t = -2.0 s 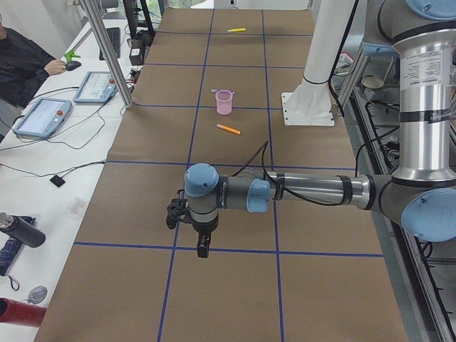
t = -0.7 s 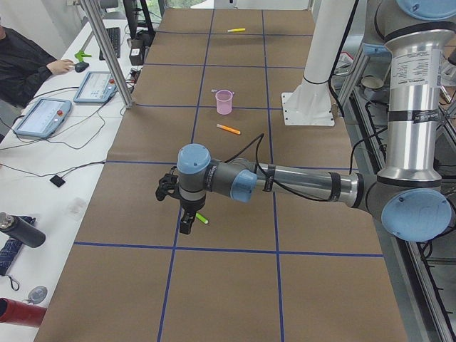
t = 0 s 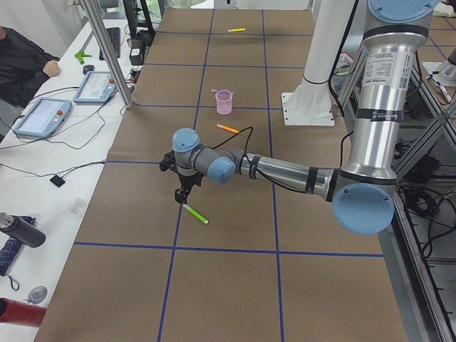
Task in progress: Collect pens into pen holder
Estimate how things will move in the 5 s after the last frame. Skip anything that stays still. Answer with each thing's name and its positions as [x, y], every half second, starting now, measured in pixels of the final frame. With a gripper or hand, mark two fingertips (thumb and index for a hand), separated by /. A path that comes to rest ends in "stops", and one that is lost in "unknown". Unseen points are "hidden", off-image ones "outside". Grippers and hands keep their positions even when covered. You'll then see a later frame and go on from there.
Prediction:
green pen: [195, 214] [195, 214] [195, 214] [195, 214] [195, 214] [195, 214] [195, 214] [196, 213] [197, 211] [184, 197] [174, 180]
hand on the left: outside [24, 30]/[23, 23] [24, 25]/[22, 15] [25, 20]/[22, 8] stops
robot's left gripper: [185, 203]/[198, 187] [181, 205]/[194, 189] [184, 208]/[196, 193] [187, 211]/[199, 196] [188, 213]/[200, 199] [189, 215]/[199, 203] [190, 215]/[198, 205] [190, 214]/[197, 206] [192, 211]/[194, 208] [180, 203]/[182, 200] [168, 180]/[170, 177]
robot's right gripper: [229, 6]/[230, 1] [228, 7]/[228, 2] [228, 7]/[228, 3] [228, 8]/[229, 4] [228, 10]/[229, 5] [228, 11]/[228, 6] [228, 11]/[228, 6] [228, 11]/[228, 6] [228, 11]/[228, 6] [226, 11]/[226, 6] [226, 19]/[225, 14]

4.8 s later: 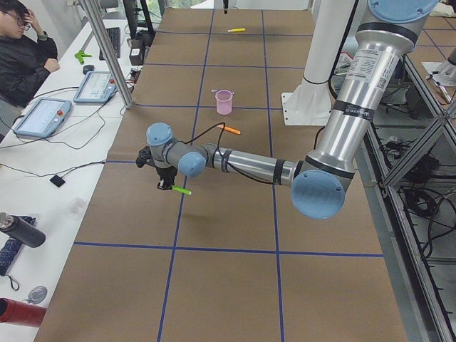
green pen: [175, 188] [172, 163] [172, 156] [172, 152] [172, 149] [172, 147] [171, 146] [170, 133] [169, 105] [178, 95] [191, 91]
yellow pen: [237, 30] [237, 30] [237, 30] [237, 30] [237, 30] [236, 30] [236, 30] [233, 27] [226, 22] [222, 19] [219, 18]
robot's left gripper: [171, 189]/[172, 186] [166, 164]/[167, 161] [166, 153]/[167, 150] [167, 150]/[168, 147] [167, 150]/[168, 146] [167, 150]/[168, 147] [167, 150]/[168, 147] [164, 141]/[165, 138] [162, 110]/[163, 107] [179, 86]/[180, 83] [201, 79]/[201, 77]
robot's right gripper: [226, 16]/[225, 11] [228, 26]/[225, 21] [230, 31]/[227, 25] [232, 33]/[229, 28] [232, 34]/[230, 30] [231, 35]/[230, 32] [231, 34]/[230, 33] [229, 33]/[228, 33] [220, 25]/[220, 25] [213, 20]/[213, 19] [209, 17]/[209, 17]

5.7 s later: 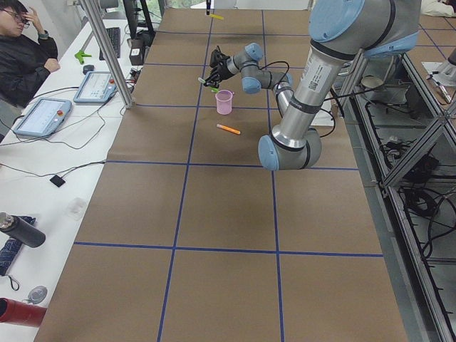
green pen: [209, 85] [212, 87] [216, 89] [220, 95] [222, 98] [222, 99] [223, 100] [223, 100] [223, 100] [223, 100] hidden
yellow pen: [215, 16] [215, 16] [215, 15] [212, 14] [209, 11] [205, 7] [201, 3] [199, 6] [198, 15] [199, 24] [202, 34]
robot's left gripper: [205, 86]/[205, 83] [208, 88]/[208, 85] [212, 89]/[213, 86] [215, 89]/[215, 87] [215, 89]/[220, 78] [206, 92]/[212, 79] [200, 101]/[206, 89] [200, 107]/[208, 96] [201, 112]/[209, 102] [206, 124]/[215, 114] [214, 130]/[222, 120]
robot's right gripper: [208, 17]/[208, 16] [208, 17]/[208, 16] [208, 17]/[208, 16] [206, 15]/[206, 14] [201, 8]/[201, 8] outside outside outside [191, 10]/[190, 9] [194, 20]/[193, 19] [197, 28]/[196, 28]

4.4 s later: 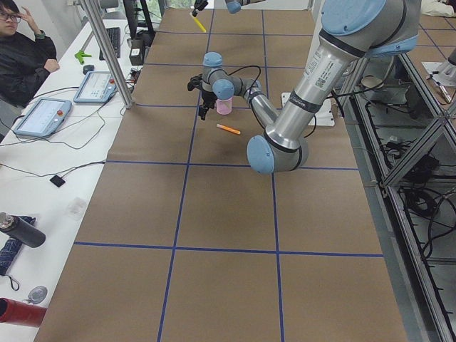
orange pen: [228, 129] [228, 129] [228, 129] [228, 129] [228, 129] [227, 127] [225, 122] [222, 116] [213, 103] [205, 91] [202, 86]
yellow pen: [198, 22] [201, 32] [202, 35] [203, 37] [204, 38] [204, 38] [204, 39] [204, 40] hidden hidden hidden
robot's left gripper: [205, 122]/[213, 112] [213, 130]/[221, 119] [218, 130]/[226, 119] [220, 131]/[226, 123] [222, 132]/[226, 125] [223, 131]/[227, 126] [224, 129]/[226, 127] [216, 117]/[217, 115] [207, 108]/[208, 105] [199, 90]/[200, 88] [194, 83]/[195, 80]
robot's right gripper: [193, 18]/[192, 18] [197, 27]/[196, 27] [199, 31]/[197, 30] [199, 32]/[198, 32] [199, 33]/[198, 32] [199, 33]/[198, 32] [199, 33]/[198, 33] [200, 35]/[198, 35] [202, 47]/[200, 47] [205, 60]/[204, 60] [211, 72]/[210, 72]

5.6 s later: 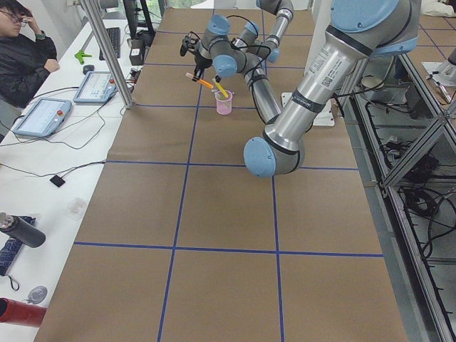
orange pen: [199, 81] [194, 78] [189, 75] [190, 74] [198, 76] [206, 78] [212, 81] [216, 86] [219, 90] [221, 94] [223, 98]
yellow pen: [220, 88] [221, 93] [222, 98] stops
robot's left gripper: [194, 81]/[195, 78] [194, 81]/[195, 78] [184, 76]/[185, 74] [185, 73]/[185, 71] [197, 75]/[197, 72] [205, 78]/[206, 75] [211, 83]/[212, 81] [213, 85]/[214, 83] [214, 87]/[215, 85] [215, 87]/[217, 83] [215, 89]/[220, 78]
robot's right gripper: [215, 83]/[214, 82] [217, 84]/[212, 82] [216, 80]/[210, 76] [213, 73]/[211, 67] [218, 72]/[220, 65] [222, 78]/[225, 70] [223, 81]/[226, 72] [223, 84]/[227, 76] [222, 86]/[226, 78] stops

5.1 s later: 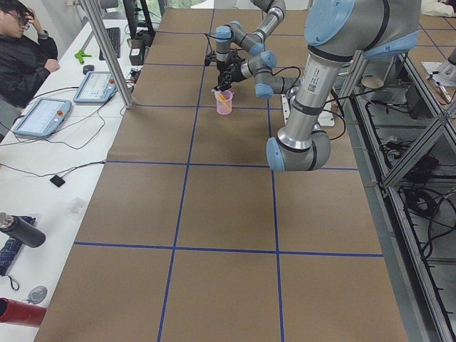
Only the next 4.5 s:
purple pen: [223, 92] [223, 92] [223, 92] [223, 92] [223, 92] [223, 92] [223, 92] [219, 85] [214, 75] [208, 66]
robot's left gripper: [215, 89]/[220, 78] [216, 88]/[222, 77] [217, 92]/[224, 81] [217, 95]/[224, 83] [217, 95]/[224, 84] [217, 95]/[224, 84] [217, 95]/[224, 84] [217, 95]/[224, 84] [212, 99]/[218, 88] [200, 107]/[207, 96]
robot's right gripper: [221, 91]/[225, 82] [218, 92]/[222, 84] [215, 93]/[219, 85] [213, 96]/[217, 88] [214, 96]/[217, 89] [214, 95]/[218, 89] [216, 94]/[217, 92] [215, 92]/[216, 90] [213, 80]/[214, 79] [201, 65]/[201, 65]

